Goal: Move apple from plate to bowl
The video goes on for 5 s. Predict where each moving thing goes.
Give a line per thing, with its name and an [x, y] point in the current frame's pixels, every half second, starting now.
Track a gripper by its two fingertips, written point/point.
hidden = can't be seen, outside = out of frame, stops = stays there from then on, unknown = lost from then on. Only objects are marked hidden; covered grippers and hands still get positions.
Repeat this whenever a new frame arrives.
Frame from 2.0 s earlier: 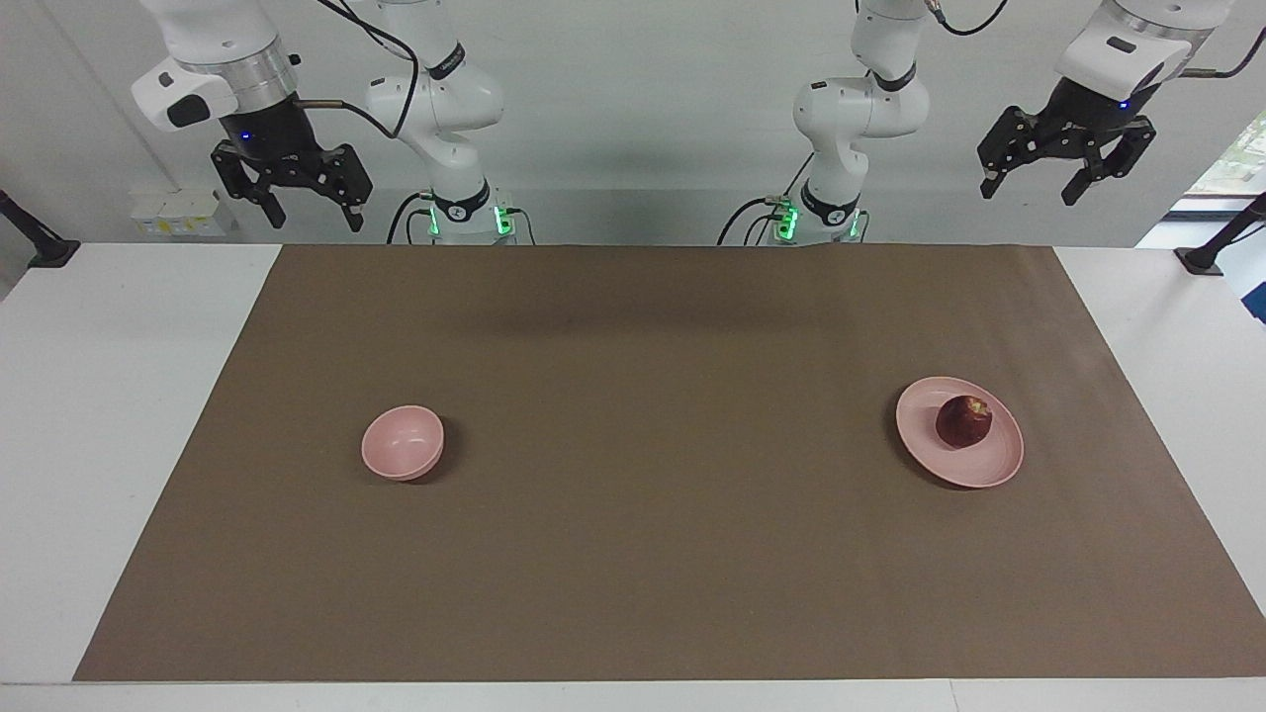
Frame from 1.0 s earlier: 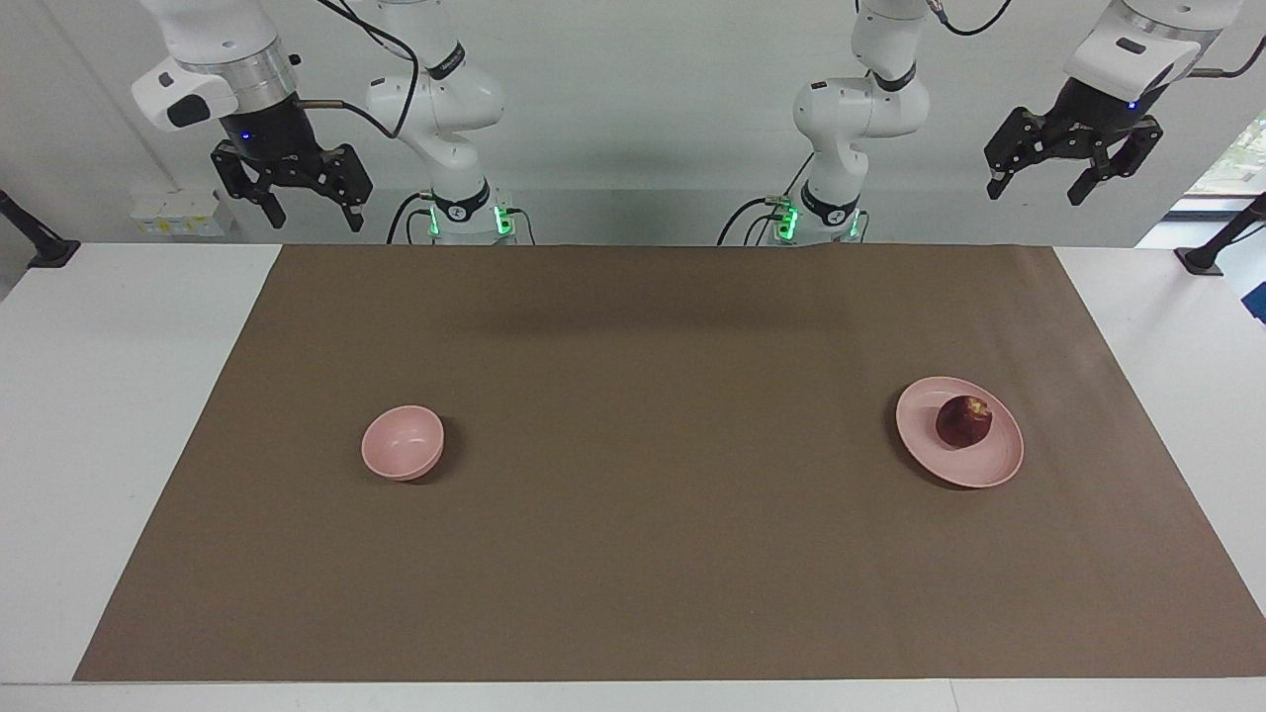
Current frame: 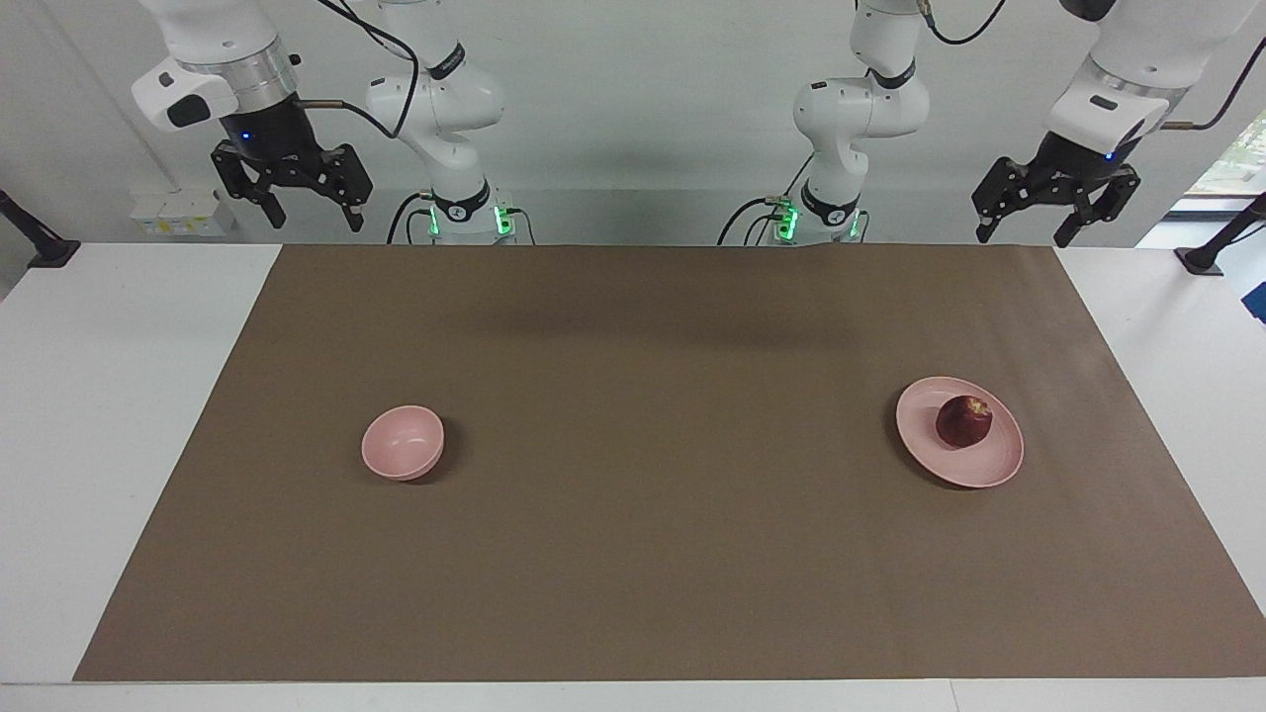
red apple: [963, 421] [963, 421] [963, 421] [963, 421] [963, 421] [964, 421] [965, 421] [965, 420] [927, 404] [859, 388] [794, 367]
robot's left gripper: [986, 238]/[1059, 241] [987, 307]/[1054, 309] [978, 342]/[1041, 343] [972, 377]/[1032, 378] [950, 414]/[1006, 414] [945, 428]/[1000, 428] [952, 431]/[992, 431] [951, 430]/[992, 430] [918, 406]/[957, 410] [855, 390]/[884, 399] [788, 367]/[809, 382]

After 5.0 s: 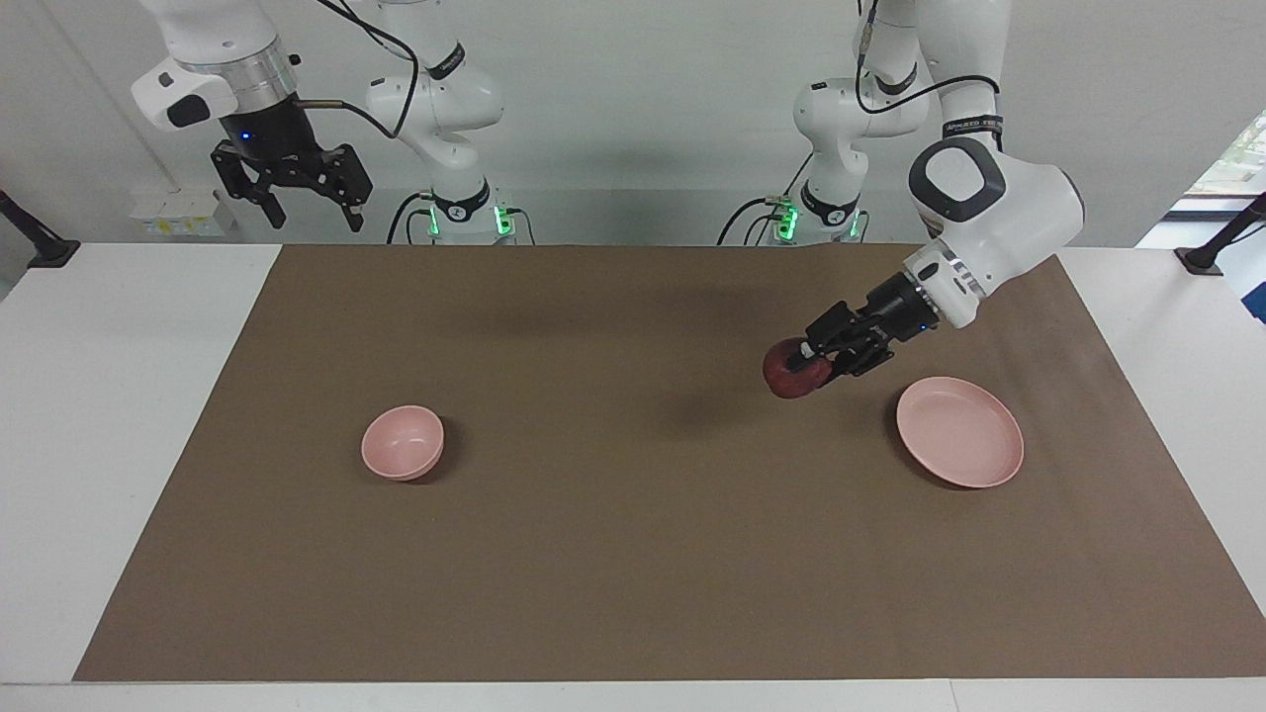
red apple: [795, 368] [755, 331] [750, 319] stops
robot's left gripper: [790, 368]/[811, 383] [758, 329]/[771, 351] [754, 316]/[767, 340] [752, 311]/[765, 336] stops
robot's right gripper: [283, 223]/[355, 226] [302, 214]/[377, 212] [401, 228]/[458, 212] [510, 270]/[542, 282] [619, 290]/[637, 322] [689, 292]/[705, 332] [728, 299]/[746, 338] [746, 291]/[768, 329] [744, 294]/[765, 331] [749, 300]/[766, 331] [744, 307]/[763, 334]

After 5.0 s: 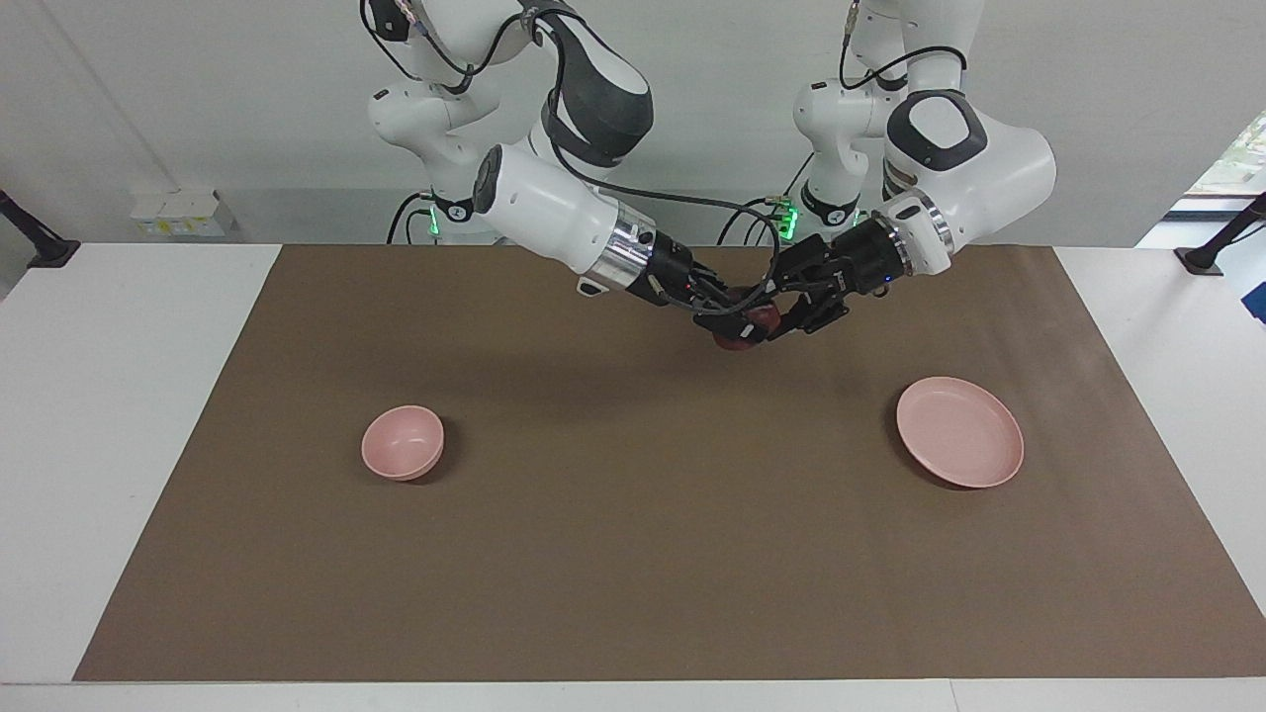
red apple: [744, 318] [724, 323] [690, 324] [575, 355] [447, 384] [372, 404] [386, 409] [399, 419] [394, 430] [395, 440] [400, 445]
robot's left gripper: [748, 304]/[765, 335] [753, 307]/[778, 340] [793, 337]/[837, 362] [848, 350]/[906, 365] [901, 347]/[966, 358] [936, 331]/[1006, 340] [948, 333]/[1018, 340] [960, 332]/[1031, 339] [964, 322]/[1037, 329] [984, 294]/[1059, 300] [986, 267]/[1061, 273]
robot's right gripper: [744, 306]/[763, 334] [729, 313]/[751, 339] [685, 318]/[715, 337] [572, 347]/[613, 361] [421, 383]/[470, 391] [348, 407]/[398, 414] [365, 411]/[412, 417] [382, 418]/[427, 424] [378, 428]/[423, 434] [383, 437]/[427, 443] [375, 436]/[432, 444]

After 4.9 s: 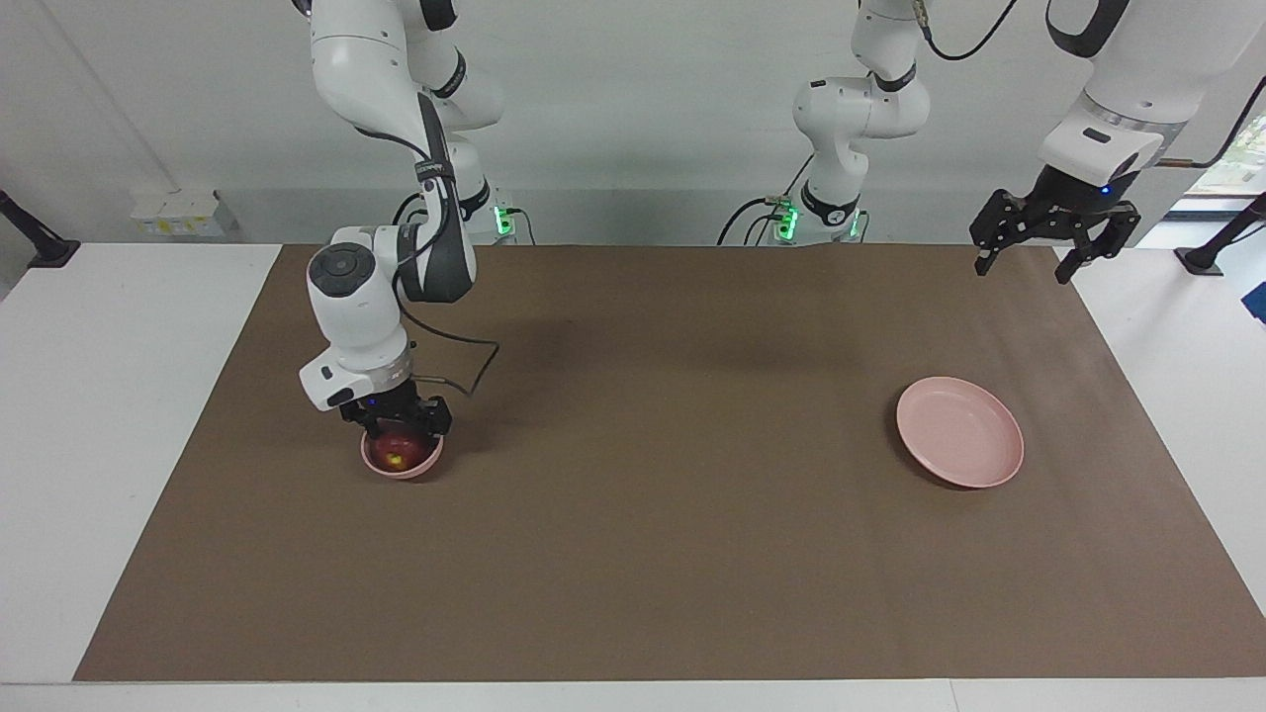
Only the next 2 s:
robot's right gripper: [376, 436]/[432, 443] [356, 409]/[417, 417] [323, 300]/[392, 305] [301, 218]/[372, 223] [302, 182]/[373, 186]

